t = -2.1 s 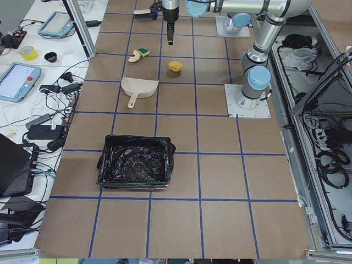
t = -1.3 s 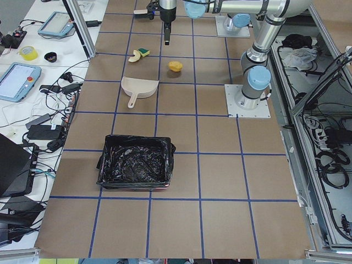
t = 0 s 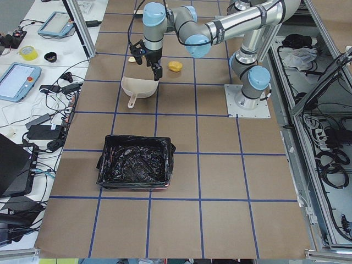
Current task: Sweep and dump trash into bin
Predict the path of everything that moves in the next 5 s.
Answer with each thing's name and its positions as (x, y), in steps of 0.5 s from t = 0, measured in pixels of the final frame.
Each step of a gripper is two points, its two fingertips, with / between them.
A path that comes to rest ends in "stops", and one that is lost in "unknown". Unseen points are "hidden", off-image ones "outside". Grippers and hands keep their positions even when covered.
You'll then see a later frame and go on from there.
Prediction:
beige dustpan: (139, 89) (139, 89) (139, 89) (139, 89) (139, 89) (139, 89) (139, 89) (139, 89) (139, 89) (139, 86) (137, 77)
robot's left gripper: (156, 80)/(149, 67) (149, 91)/(136, 80) (147, 89)/(131, 86) (139, 90)/(122, 90) (141, 93)/(125, 94) (135, 98)/(120, 98) (135, 102)/(121, 101) (142, 102)/(127, 102) (139, 105)/(131, 105) (134, 102)/(129, 102) (131, 91)/(125, 91)
robot's right gripper: outside outside (159, 2)/outside (158, 4)/outside (159, 9)/(157, 3) (160, 12)/(157, 6) (162, 13)/(160, 8) stops

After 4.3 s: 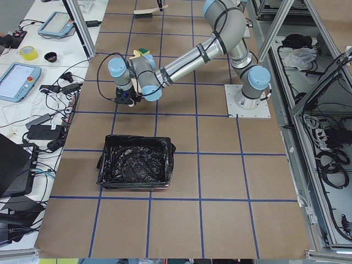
beige dustpan: (139, 89) (138, 80) (137, 72) (136, 67) (137, 66) (137, 66) (138, 64) stops
hand brush with black bristles: (149, 12) (148, 11) (148, 11) (147, 14) (146, 22) (145, 31) (146, 37) (147, 43) (148, 45) (149, 42) (150, 38)
robot's left gripper: (136, 104)/(130, 103) (132, 96)/(127, 95) (130, 86)/(125, 85) (131, 83)/(126, 83) (134, 82)/(129, 82) (135, 81)/(130, 81) (136, 80)/(131, 80) stops
robot's right gripper: (161, 13)/(161, 10) (161, 12)/(161, 10) (161, 11)/(161, 9) (159, 16)/(159, 14) (159, 25)/(159, 23) (159, 33)/(159, 31) (158, 41)/(159, 39) (160, 48)/(160, 46) (160, 52)/(161, 50) (160, 51)/(161, 49) (163, 44)/(164, 42)

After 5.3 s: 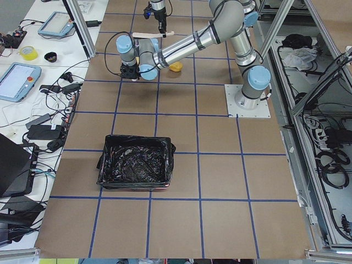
beige dustpan: (140, 63) (139, 63) (139, 64) (144, 71) (151, 80) (159, 81) (168, 81) (172, 81) (171, 80) (171, 78) (171, 74)
hand brush with black bristles: (151, 36) (159, 35) (167, 33) (172, 35) (175, 37) (178, 40) (180, 42) hidden hidden hidden hidden
yellow potato-like lump: (175, 67) (175, 67) (175, 67) (175, 67) (175, 67) (175, 67) (175, 67) (176, 68) (177, 71) (178, 74) (177, 71)
robot's left gripper: (139, 79)/(131, 78) (137, 79)/(132, 78) (135, 79)/(129, 79) (133, 89)/(127, 88) (142, 98)/(137, 97) (159, 102)/(154, 101) (171, 97)/(166, 97) (168, 95)/(163, 95) (168, 93)/(162, 93) (173, 94)/(168, 94) (173, 93)/(168, 92)
robot's right gripper: (165, 39)/(166, 37) (172, 33)/(173, 31) (181, 34)/(182, 32) (186, 37)/(187, 35) (189, 40)/(190, 38) (190, 41)/(191, 39) (193, 43)/(194, 41) (195, 52)/(195, 49) (196, 62)/(197, 59) (197, 69)/(197, 67) (195, 70)/(196, 68)

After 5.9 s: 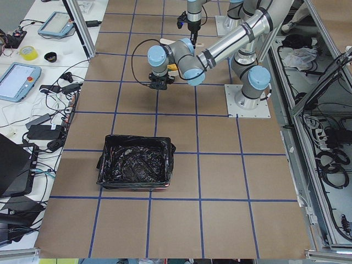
beige dustpan: (171, 67) (162, 75) (153, 84) (144, 101) (137, 122) (132, 134) (127, 145) (122, 156) (118, 164) (115, 171) (122, 169)
hand brush with black bristles: (180, 45) (166, 32) (152, 20) (151, 10) (147, 10) (148, 10) (149, 10) (150, 10) stops
yellow-green sponge: hidden hidden hidden hidden hidden hidden hidden (114, 160) (124, 165) (135, 169) (136, 173)
yellow potato-like lump: (174, 66) (165, 74) (156, 82) (146, 99) hidden hidden hidden hidden hidden (142, 155) (146, 156)
robot's left gripper: (166, 85)/(161, 85) (154, 91)/(149, 91) (148, 103)/(141, 103) (139, 121)/(132, 122) (135, 143)/(128, 144) (135, 161)/(127, 162) (134, 176)/(126, 176) (130, 186)/(122, 187) (121, 196)/(111, 196) (114, 198)/(104, 196) (114, 191)/(104, 189)
robot's right gripper: (194, 50)/(195, 47) (178, 38)/(179, 36) (166, 22)/(167, 20) (164, 11)/(164, 8) (160, 12)/(160, 10) (160, 14)/(161, 12) stops

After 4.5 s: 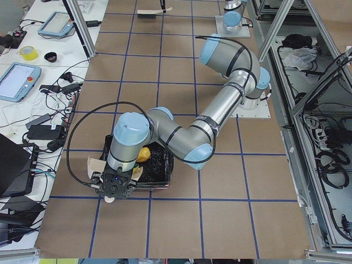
beige dustpan: (114, 171) (122, 169) (129, 168) (135, 148) (141, 122) (142, 107) (139, 100) (136, 93) (137, 90) stops
yellow-green sponge: (135, 169) (135, 173) (136, 177) stops
yellow potato-like lump: (142, 155) (146, 156) (150, 157) stops
robot's left gripper: (114, 198)/(105, 197) (114, 192)/(104, 189) (118, 183)/(109, 181) (121, 161)/(113, 159) (126, 129)/(118, 128) (134, 116)/(128, 115) (132, 107)/(126, 106) (126, 105)/(121, 104) (128, 102)/(122, 102) (133, 101)/(127, 101) (135, 102)/(129, 102)
robot's right gripper: (165, 14)/(165, 13) (163, 13)/(163, 11) (164, 14)/(164, 13) (163, 14)/(163, 12) (163, 15)/(163, 11) (161, 12)/(161, 6) (160, 4)/outside outside outside outside outside

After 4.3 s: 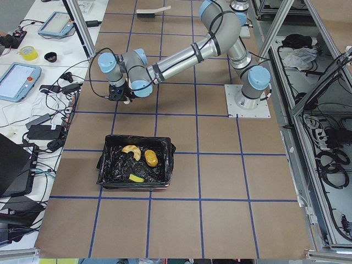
robot's left gripper: (131, 101)/(126, 101) (134, 102)/(129, 102) (136, 102)/(131, 101) (137, 102)/(130, 102) (137, 101)/(125, 100) (130, 96)/(113, 93) (133, 85)/(118, 76) (138, 69)/(128, 57) (148, 54)/(145, 42) (164, 48)/(164, 37) (170, 48)/(172, 37)

